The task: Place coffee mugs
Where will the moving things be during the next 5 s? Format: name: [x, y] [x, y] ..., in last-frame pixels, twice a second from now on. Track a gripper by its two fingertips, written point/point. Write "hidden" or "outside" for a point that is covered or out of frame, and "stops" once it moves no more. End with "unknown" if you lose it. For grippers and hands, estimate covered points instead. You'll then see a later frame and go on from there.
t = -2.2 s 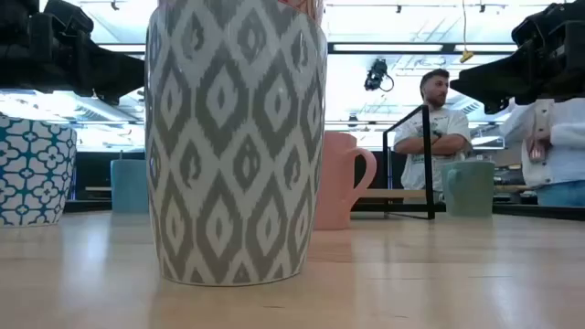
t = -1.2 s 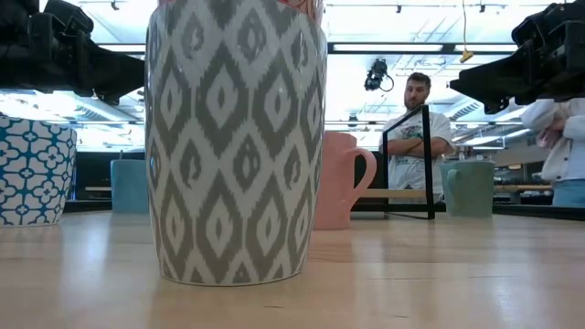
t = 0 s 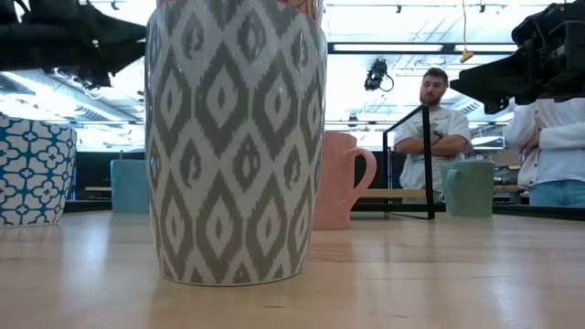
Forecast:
robot's left gripper: [153, 43]/[152, 29] [140, 24]/[146, 16] [158, 45]/[165, 44] [148, 124]/[151, 124] [147, 149]/[147, 149] [147, 163]/[147, 162] [148, 165]/[148, 165] [147, 158]/[147, 158] [145, 169]/[145, 169] [144, 172]/[144, 172] [138, 165]/[138, 165]

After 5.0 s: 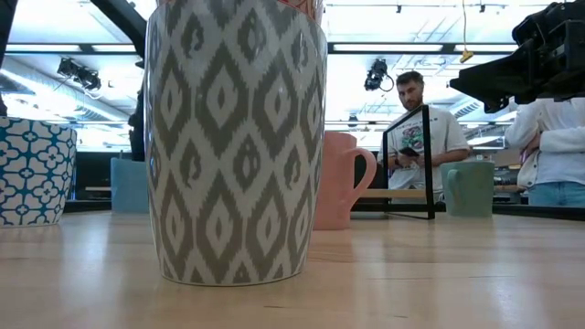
light blue mug: [134, 186] [147, 154] hidden hidden hidden hidden hidden hidden hidden hidden hidden
robot's left gripper: [138, 165]/[138, 165] [148, 132]/[148, 132] [185, 78]/[186, 78] [228, 60]/[228, 60] [240, 104]/[240, 104] [234, 132]/[234, 132] [221, 147]/[221, 146] [222, 151]/[222, 150] [225, 152]/[225, 152] [225, 152]/[226, 151] [232, 152]/[232, 151]

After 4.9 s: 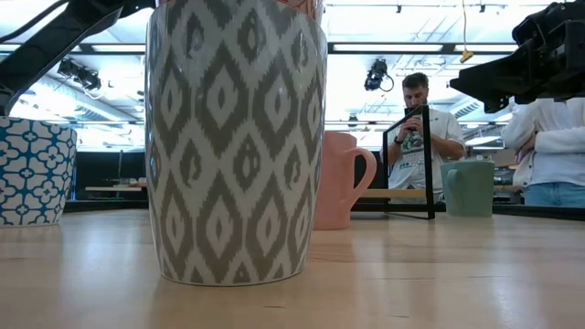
robot's left gripper: [231, 152]/[232, 151] [233, 146]/[233, 145] [248, 120]/[249, 118] [279, 89]/[279, 83] [280, 52]/[279, 37] outside outside outside outside outside outside
robot's right gripper: [457, 78]/[449, 85] [455, 59]/[448, 71] [458, 33]/[451, 46] [451, 35]/[444, 48] stops

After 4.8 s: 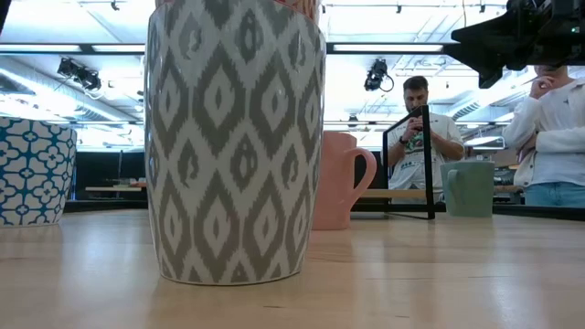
grey diamond-patterned mug: [233, 138] [246, 138] [258, 139] [263, 139] stops
orange patterned mug: [239, 4] [260, 3] [280, 2] [291, 3] [293, 5] [294, 6] [294, 7] [297, 10] [297, 17] hidden hidden
robot's left gripper: outside outside outside [298, 31]/[297, 29] [314, 38]/[312, 37] [313, 38]/[312, 37] [314, 38]/[312, 37] [313, 39]/[312, 39] [314, 42]/[311, 41] [289, 60]/[284, 60] [272, 42]/[270, 40]
robot's right gripper: [448, 39]/[442, 51] [448, 39]/[442, 51] [450, 37]/[442, 49] [435, 19]/[427, 33] outside/[386, 16] outside/[343, 15] [341, 20]/[333, 36] [338, 25]/[335, 32] [337, 28]/[335, 34] [330, 48]/[329, 53] [314, 73]/[315, 77]

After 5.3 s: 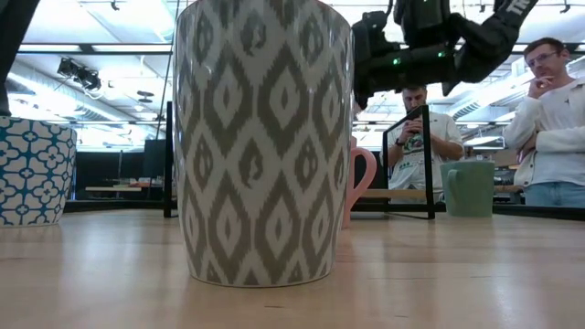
robot's left gripper: [253, 16]/[254, 10] [252, 17]/[253, 11] [264, 48]/[269, 42] [275, 55]/[284, 48] [283, 58]/[295, 50] [288, 56]/[302, 48] [291, 55]/[298, 51] [282, 60]/[284, 59] [265, 68]/[266, 67] [262, 71]/[262, 71] [246, 97]/[247, 97]
robot's right gripper: [303, 84]/[304, 86] [304, 91]/[304, 91] [311, 84]/[311, 84] [316, 71]/[317, 71] [323, 60]/[323, 60] [325, 59]/[326, 59] [325, 57]/[326, 57] [318, 51]/[321, 55] [304, 62]/[311, 75] [313, 59]/[312, 77] [326, 52]/[325, 68]

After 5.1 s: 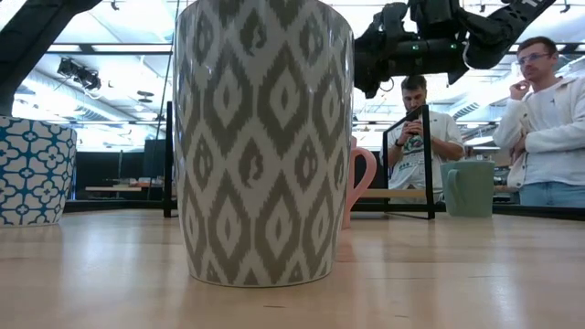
robot's left gripper: [239, 107]/[239, 106] [219, 133]/[220, 133] [219, 133]/[219, 133] [217, 133]/[218, 133] [215, 133]/[219, 132] [215, 133]/[220, 132] [215, 127]/[220, 126] [211, 78]/[217, 73] [169, 55]/[171, 48] [79, 95]/[71, 92] [49, 139]/[33, 139]

